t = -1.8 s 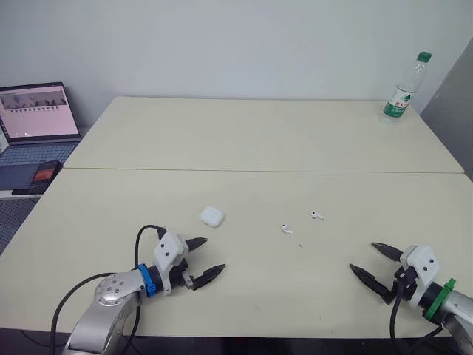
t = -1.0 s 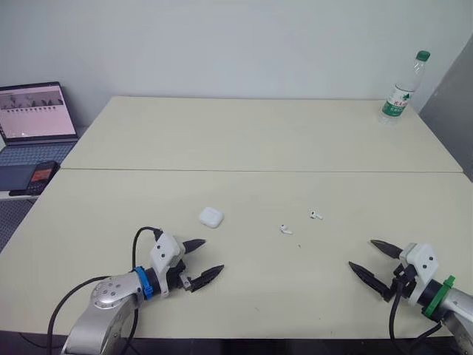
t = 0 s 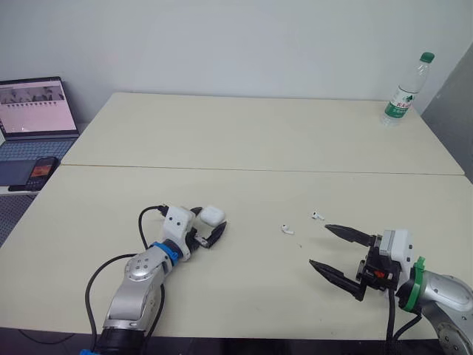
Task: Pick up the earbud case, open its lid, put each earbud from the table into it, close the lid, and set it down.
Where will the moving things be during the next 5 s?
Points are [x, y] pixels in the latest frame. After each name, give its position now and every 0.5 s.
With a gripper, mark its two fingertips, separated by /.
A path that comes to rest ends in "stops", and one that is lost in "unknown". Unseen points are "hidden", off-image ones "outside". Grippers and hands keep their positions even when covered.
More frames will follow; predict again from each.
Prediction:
white earbud case: [211, 217] [225, 218] [267, 208] [282, 206] [276, 210] [281, 214] [285, 223] [282, 232] [281, 235] [280, 236] [278, 230]
left gripper: [202, 207]/[226, 222] [217, 211]/[236, 223] [259, 199]/[275, 219] [275, 195]/[292, 218] [271, 198]/[295, 224] [266, 206]/[283, 233] [270, 217]/[275, 246] [274, 221]/[277, 251] [273, 229]/[277, 244] [273, 231]/[277, 243] [271, 226]/[277, 237]
right gripper: [309, 260]/[324, 226] [310, 240]/[331, 215] [279, 213]/[291, 204] [273, 201]/[280, 202] [273, 203]/[278, 206] [278, 208]/[285, 207] [282, 220]/[289, 212] [278, 231]/[284, 219] [276, 233]/[282, 222] [274, 237]/[278, 222] [286, 223]/[299, 195]

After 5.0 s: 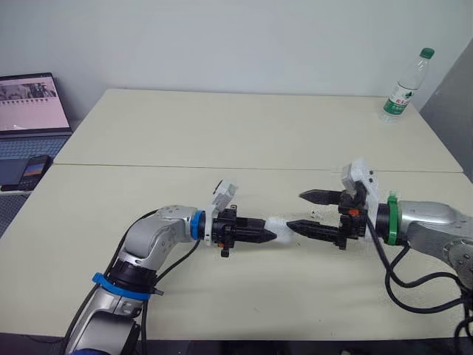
white earbud case: [278, 230] [276, 226] [276, 224] [258, 220] [240, 216] [231, 214] [232, 214] [240, 220] [244, 225] [248, 229] [249, 232]
white earbud: hidden hidden [286, 229] [286, 229] [286, 229] [286, 229] hidden [333, 258] hidden hidden hidden
left gripper: [271, 226]/[277, 237] [270, 222]/[275, 232] [269, 222]/[274, 233] [251, 220]/[257, 230] [233, 217]/[239, 225] [225, 215]/[231, 223] [226, 215]/[232, 223] [234, 221]/[239, 230] [237, 225]/[243, 235] [241, 229]/[247, 239] [242, 232]/[248, 243]
right gripper: [286, 223]/[299, 195] [282, 226]/[296, 196] [283, 206]/[301, 179] [289, 206]/[308, 181] [286, 226]/[300, 200] [279, 238]/[287, 219] [281, 233]/[285, 226] [331, 263]/[332, 253] [348, 273]/[347, 248] [365, 283]/[363, 242] [368, 285]/[366, 244]

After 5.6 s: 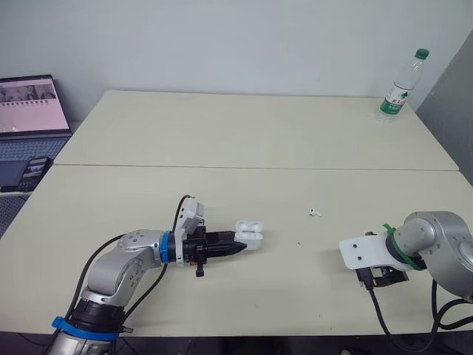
white earbud case: [248, 235] [248, 234] [250, 226] [258, 203] [271, 173] [275, 168] [275, 167] [273, 168] [273, 169] [273, 169] [264, 186]
white earbud: hidden hidden hidden [326, 228] hidden hidden hidden hidden hidden hidden [258, 191]
left gripper: [241, 235]/[247, 246] [240, 234]/[246, 245] [242, 227]/[249, 237] [252, 206]/[259, 214] [267, 177]/[276, 182] [271, 172]/[282, 177] [271, 172]/[281, 178] [270, 173]/[279, 178] [269, 174]/[279, 179] [268, 175]/[278, 181] [258, 189]/[268, 196]
right gripper: [361, 281]/[360, 250] [360, 271]/[360, 263] [337, 247]/[338, 239] [303, 200]/[307, 194] [272, 153]/[280, 150] [268, 156]/[276, 154] [262, 159]/[270, 157] [266, 161]/[273, 159] [265, 163]/[273, 161] [259, 159]/[281, 155] [299, 203]/[320, 187]

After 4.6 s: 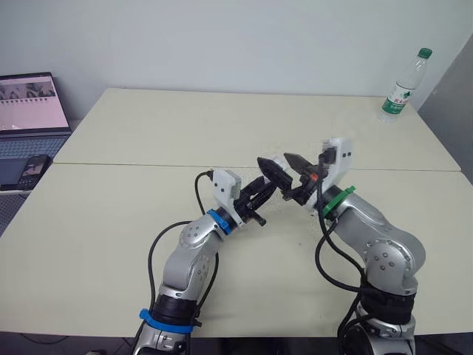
white earbud case: [273, 169] [262, 190] [261, 200] [261, 202] [266, 205] [268, 205] stops
white earbud: hidden [258, 191] [257, 202] [257, 204] [262, 207] [264, 207] stops
white earbud: hidden [316, 215] [316, 215] [325, 223] [360, 253] [365, 254] [371, 256] [372, 257] hidden hidden hidden
left gripper: [268, 175]/[278, 181] [256, 193]/[265, 200] [254, 203]/[264, 211] [255, 205]/[263, 213] [259, 207]/[268, 216] [261, 207]/[270, 216] [263, 208]/[272, 217] stops
right gripper: [257, 158]/[284, 153] [310, 214]/[329, 195] [306, 220]/[319, 197] [321, 224]/[324, 217] [359, 259]/[357, 246] [374, 268]/[370, 239] [389, 278]/[383, 231] [385, 270]/[381, 230] [375, 268]/[373, 241] [372, 264]/[371, 248] [370, 260]/[370, 253]

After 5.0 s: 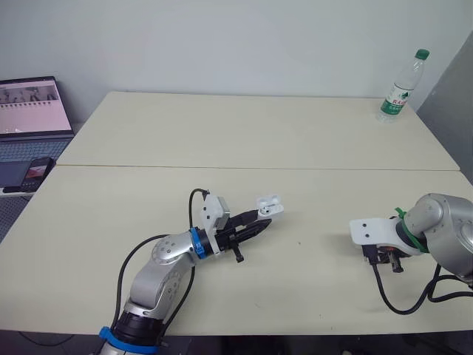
white earbud case: [270, 208] [269, 208] [269, 208] [285, 194] [291, 188] [295, 185] [296, 186] [296, 186] [296, 186] [296, 199] [297, 213]
white earbud: [266, 210] [265, 210] [265, 210] [281, 195] [288, 190] [291, 186] [292, 187] [293, 187] [291, 186] hidden hidden
white earbud: hidden hidden hidden [325, 190] [317, 185] [306, 179] [302, 177] [304, 180] [300, 184] hidden hidden
left gripper: [263, 211]/[272, 220] [263, 211]/[271, 220] [262, 211]/[271, 220] [278, 195]/[288, 204] [285, 190]/[295, 198] [289, 188]/[300, 195] [290, 189]/[300, 196] [290, 189]/[301, 197] [289, 189]/[299, 196] [289, 200]/[299, 209] [289, 212]/[298, 222]
right gripper: [370, 260]/[370, 253] [369, 261]/[369, 252] [370, 260]/[370, 253] [329, 205]/[333, 196] [312, 188]/[318, 180] [302, 180]/[309, 173] [297, 178]/[305, 172] [300, 181]/[307, 174] [293, 192]/[313, 168] [297, 199]/[312, 182] [302, 206]/[310, 196]

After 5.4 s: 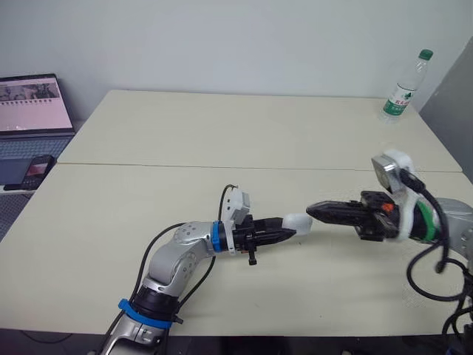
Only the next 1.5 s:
white earbud case: [297, 224] [292, 212] [284, 217] [279, 217]
left gripper: [289, 221]/[297, 232] [285, 212]/[293, 217] [280, 217]/[294, 225] [235, 230]/[250, 254]
right gripper: [306, 212]/[308, 208] [331, 200]/[333, 198] [337, 211]/[339, 208] [347, 235]/[353, 226]

